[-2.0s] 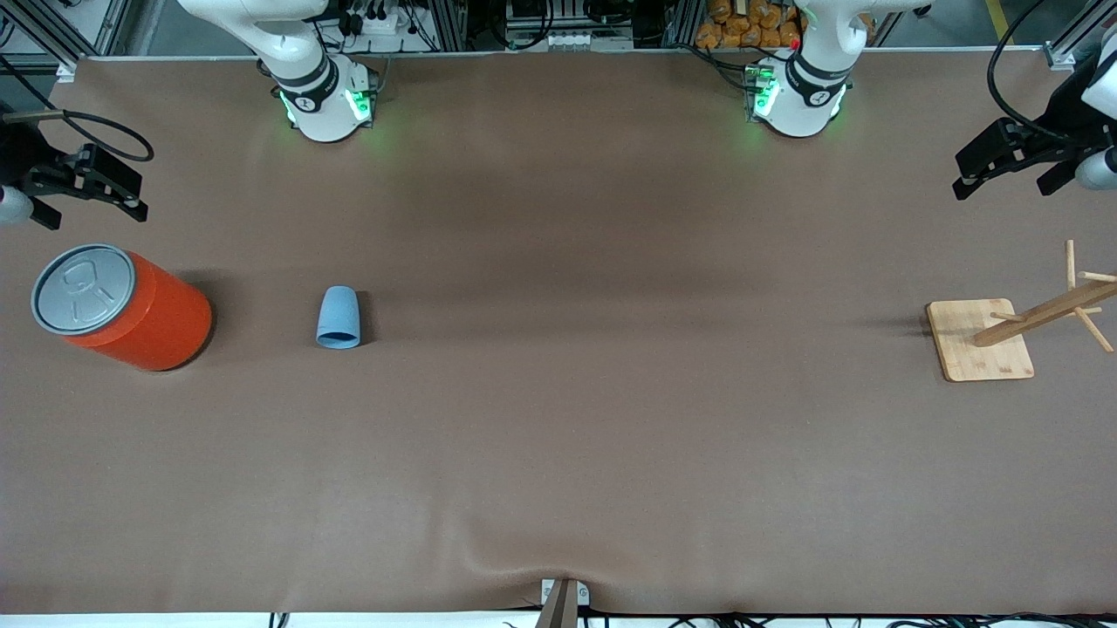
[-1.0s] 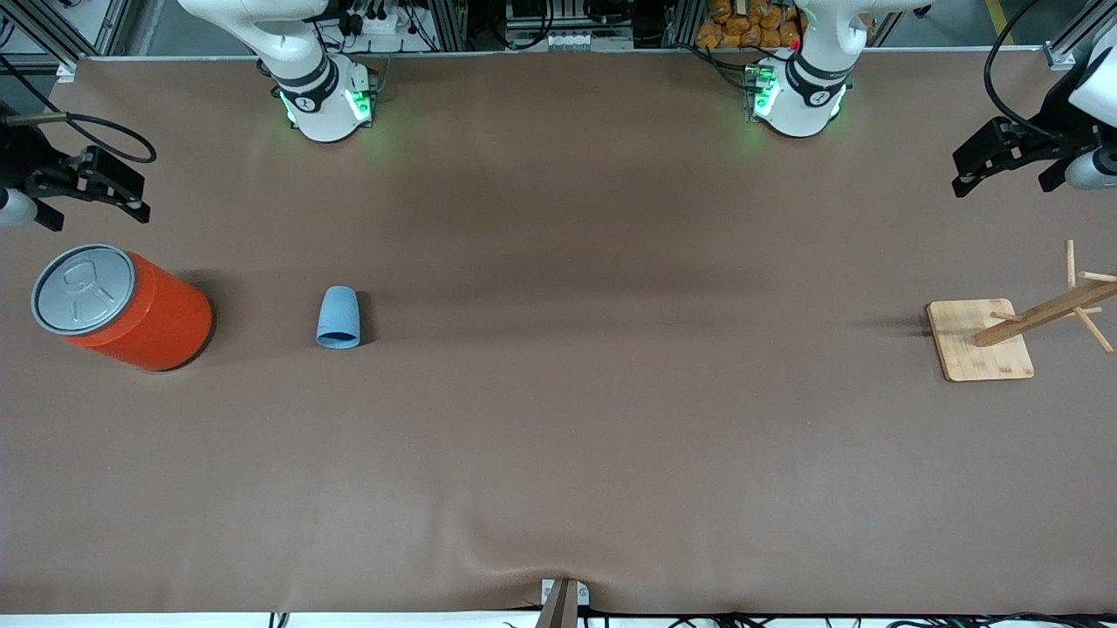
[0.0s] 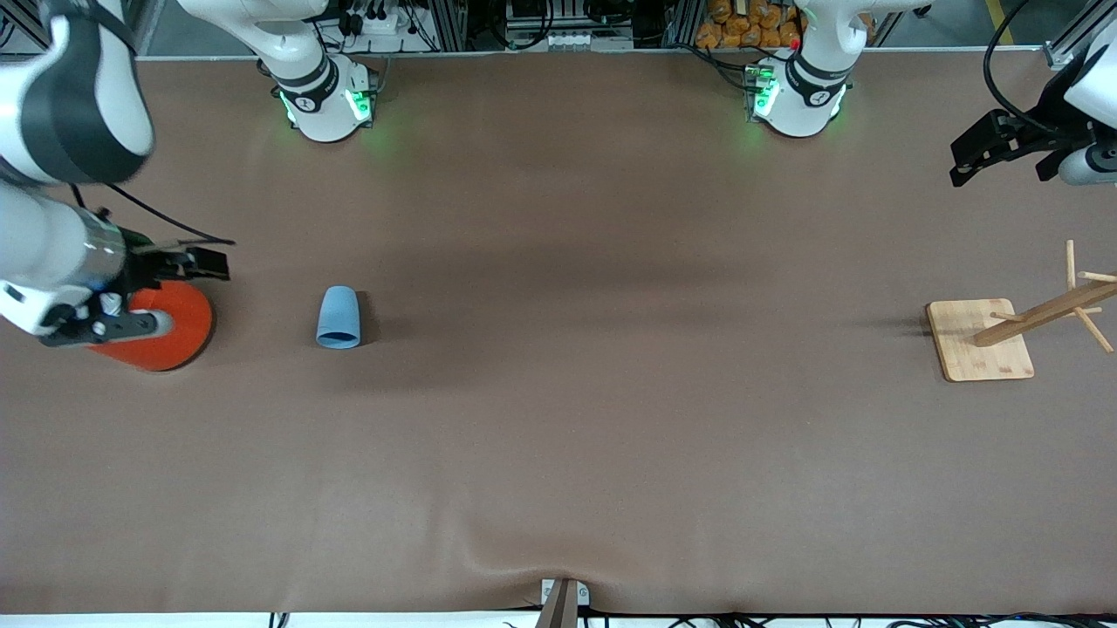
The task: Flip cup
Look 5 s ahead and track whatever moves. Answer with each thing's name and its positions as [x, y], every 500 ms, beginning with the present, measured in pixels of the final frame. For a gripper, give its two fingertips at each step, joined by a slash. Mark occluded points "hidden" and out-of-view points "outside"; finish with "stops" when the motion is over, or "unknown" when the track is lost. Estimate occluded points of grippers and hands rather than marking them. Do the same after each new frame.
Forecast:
light blue cup: [339, 318] [339, 318] [339, 318] [339, 318] [341, 318] [348, 321] [381, 334] [512, 334] [586, 300] [600, 299] [604, 298]
robot's left gripper: [956, 181]/[1034, 175] [954, 177]/[1032, 171] [953, 172]/[1030, 166] [951, 170]/[1029, 164] [951, 169]/[1029, 163] [954, 168]/[1032, 162] [953, 168]/[1031, 162] [918, 180]/[988, 179] [833, 248]/[887, 249] [801, 273]/[844, 270] [779, 287]/[804, 275]
robot's right gripper: [162, 282]/[225, 274] [228, 304]/[280, 296] [289, 308]/[336, 299] [304, 313]/[349, 304] [315, 321]/[358, 313] [320, 327]/[356, 321] [351, 343]/[391, 327] [492, 354]/[514, 318] [593, 318]/[595, 283] [600, 312]/[600, 279] [608, 312]/[608, 280]

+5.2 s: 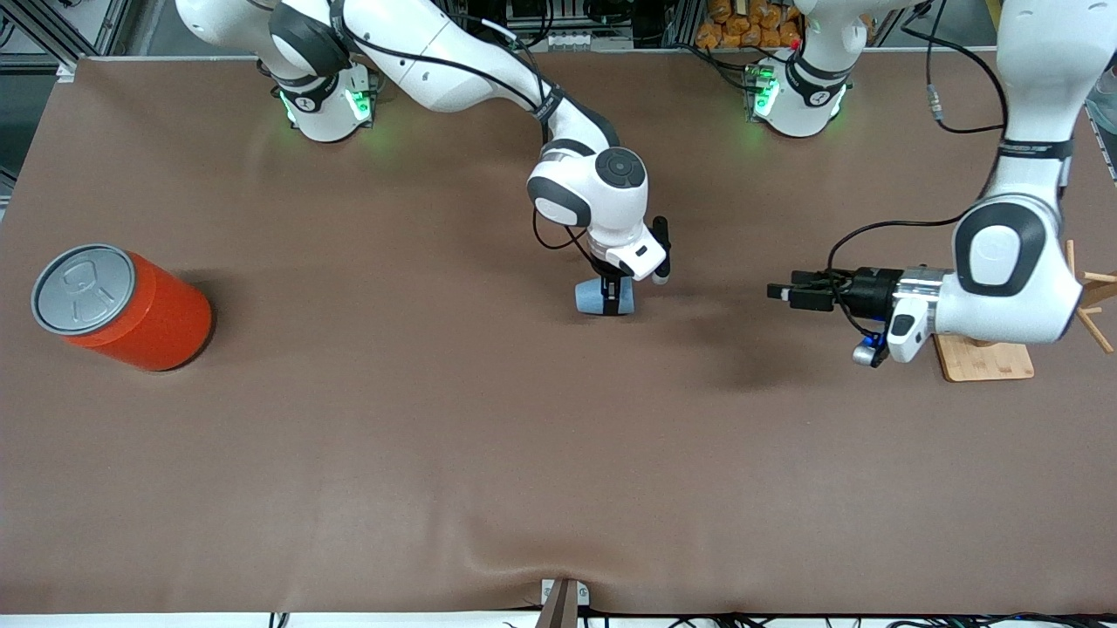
light blue cup: [606, 297] [606, 300] [606, 300] [606, 299] [606, 299] [606, 298] [604, 303] [657, 310] [760, 326] [865, 343] [859, 351]
robot's left gripper: [768, 290]/[791, 276] [736, 292]/[749, 279] [709, 296]/[716, 284] [667, 303]/[674, 290] [642, 301]/[650, 288] [613, 293]/[621, 283] [604, 302]/[606, 301] [656, 310]/[658, 310] [813, 334]/[815, 334] [855, 344]/[858, 344] [843, 359]/[846, 359]
robot's right gripper: [609, 312]/[608, 280] [608, 319]/[608, 280] [607, 315]/[608, 275] [586, 319]/[595, 275] [413, 391]/[455, 342] [212, 387]/[277, 346] [127, 306]/[197, 298] [104, 234]/[170, 241] [110, 248]/[177, 256] [83, 224]/[154, 232] [52, 221]/[123, 233]

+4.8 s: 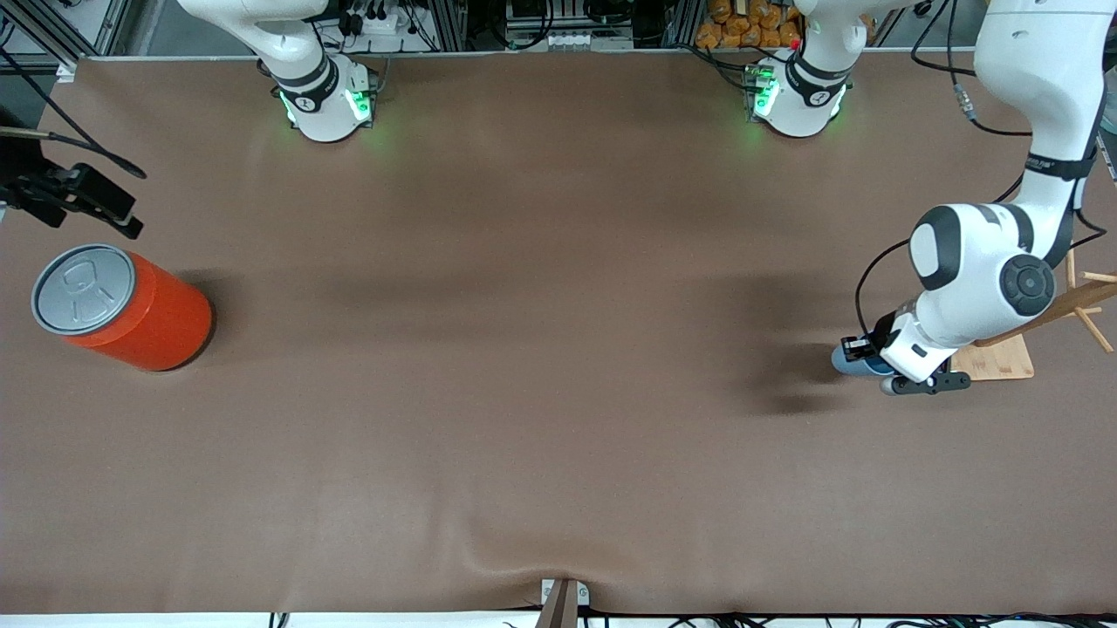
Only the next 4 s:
robot's left gripper: [848, 357]/[850, 357] [833, 360]/[853, 359] [842, 343]/[891, 341] [898, 317]/[956, 315] [931, 248]/[1001, 244] [933, 202]/[1007, 199] [935, 203]/[1010, 200] [899, 186]/[971, 183] [915, 168]/[987, 163]

